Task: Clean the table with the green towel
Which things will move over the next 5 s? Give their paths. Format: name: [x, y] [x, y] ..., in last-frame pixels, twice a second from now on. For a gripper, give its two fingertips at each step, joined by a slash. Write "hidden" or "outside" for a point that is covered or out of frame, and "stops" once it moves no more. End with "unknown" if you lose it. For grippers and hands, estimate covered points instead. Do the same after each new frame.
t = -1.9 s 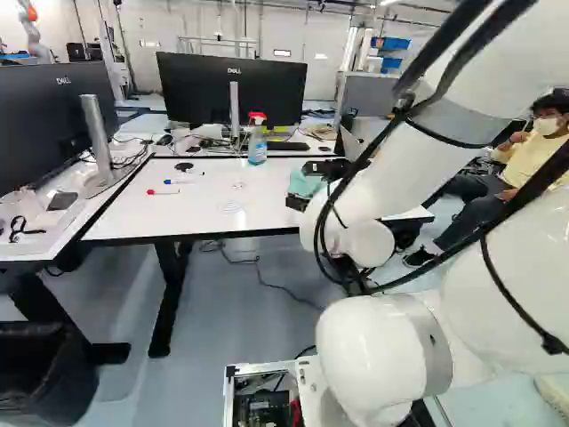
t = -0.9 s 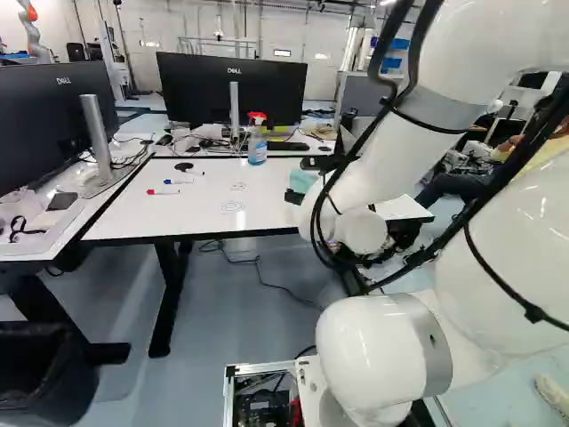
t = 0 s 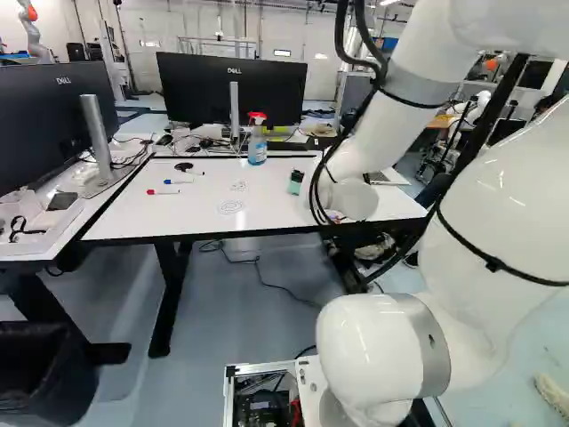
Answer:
green towel: [308, 184] [308, 184] [308, 184] [308, 184] [308, 184] [309, 184] [309, 183] [308, 181] [308, 178] [296, 167] [284, 160]
robot's right gripper: [298, 173]/[334, 175] [304, 175]/[338, 177] [303, 176]/[335, 178] [301, 181]/[332, 183] [302, 186]/[333, 188] [304, 186]/[330, 187] [312, 187]/[321, 187] [314, 184]/[319, 185] [312, 174]/[317, 175] [301, 165]/[306, 165] [289, 158]/[295, 158]

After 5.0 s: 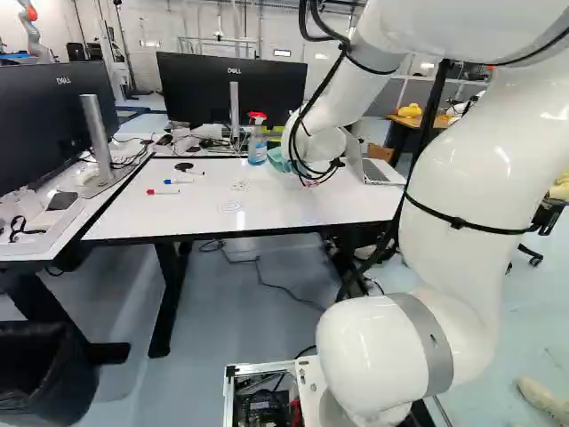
green towel: [284, 160] [272, 160] [258, 157] [251, 156] [247, 160] [238, 167] [233, 174] stops
robot's right gripper: [289, 158]/[295, 158] [277, 158]/[282, 158] [264, 155]/[269, 155] [260, 154]/[265, 153] [254, 158]/[260, 157] [243, 164]/[248, 164] [238, 172]/[243, 171] [238, 172]/[243, 172] [239, 176]/[244, 176] stops

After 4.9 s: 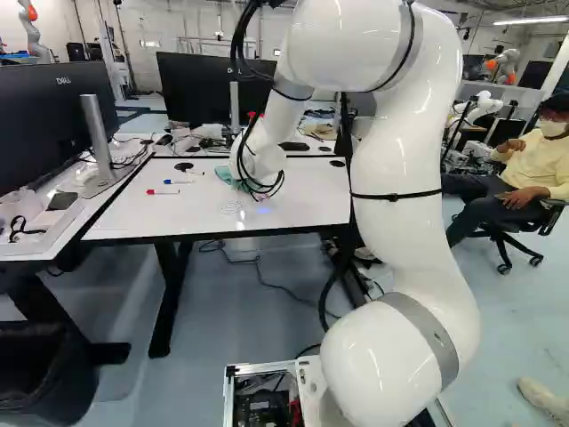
green towel: [233, 178] [233, 178] [227, 178] [221, 179] [220, 181] [229, 184] [234, 181] [230, 179] [221, 179] [221, 182] [228, 182]
black-capped marker: [193, 172] [193, 172] [192, 172] [191, 173] [188, 174] [186, 175] stops
robot's right gripper: [240, 180]/[245, 180] [240, 180]/[245, 180] [237, 179]/[242, 178] [226, 180]/[231, 179] [226, 185]/[231, 184] [237, 187]/[243, 186] [244, 183]/[249, 182] [236, 179]/[241, 179] [225, 181]/[230, 180] [228, 186]/[233, 185] [240, 186]/[246, 185]

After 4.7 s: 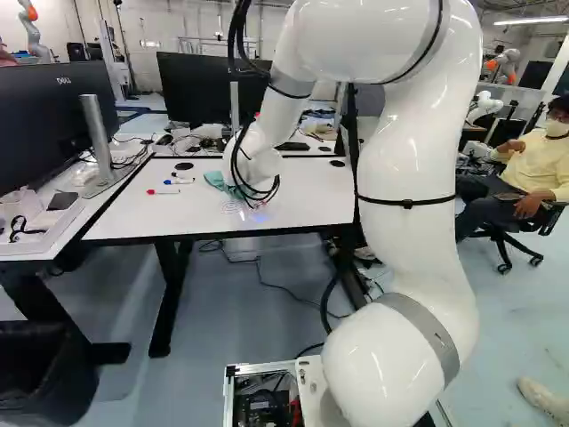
green towel: [223, 184] [232, 181] [240, 178] [233, 173] [223, 175] [220, 180] [225, 182] [226, 181] [230, 179] [237, 178] [249, 177]
robot's right gripper: [233, 186]/[238, 185] [245, 185]/[250, 184] [247, 179]/[252, 178] [239, 175]/[243, 175] [228, 177]/[233, 176] [226, 183]/[232, 182] [233, 184]/[238, 183] [233, 179]/[238, 178] [234, 177]/[240, 176] [242, 174]/[248, 174] [255, 176]/[261, 175]

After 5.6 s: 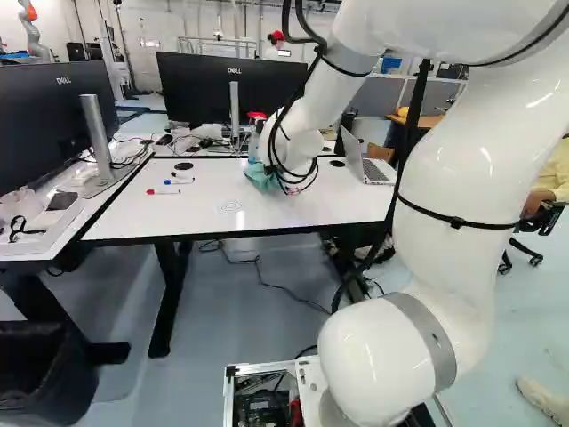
green towel: [263, 176] [262, 175] [252, 173] [238, 173] [226, 174] [220, 183] [220, 192] [220, 196] stops
robot's right gripper: [268, 174]/[274, 174] [267, 174]/[272, 174] [256, 171]/[261, 170] [242, 170]/[248, 169] [230, 171]/[236, 170] [226, 181]/[232, 180] [227, 190]/[233, 189] [227, 197]/[233, 196] stops

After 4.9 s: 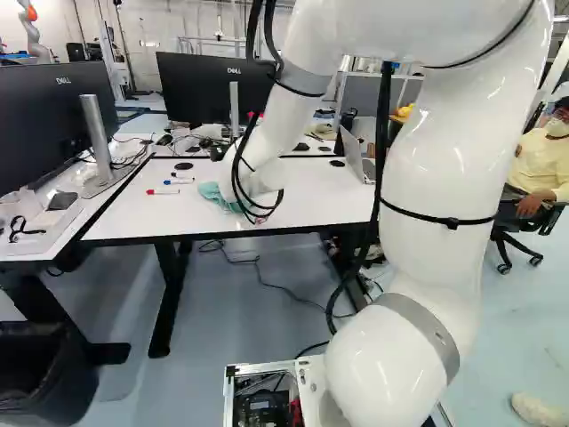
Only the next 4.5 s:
green towel: [220, 197] [209, 197] [204, 204] [211, 207] [226, 207] [229, 201] [218, 199] [210, 205] [215, 209] [228, 208]
robot's right gripper: [226, 197]/[231, 196] [214, 198]/[219, 197] [211, 207]/[217, 204] [222, 212]/[228, 209] [237, 210]/[243, 208] [238, 202]/[244, 201] [225, 201]/[231, 199] [217, 208]/[223, 206] [226, 213]/[232, 211] [240, 211]/[246, 209]

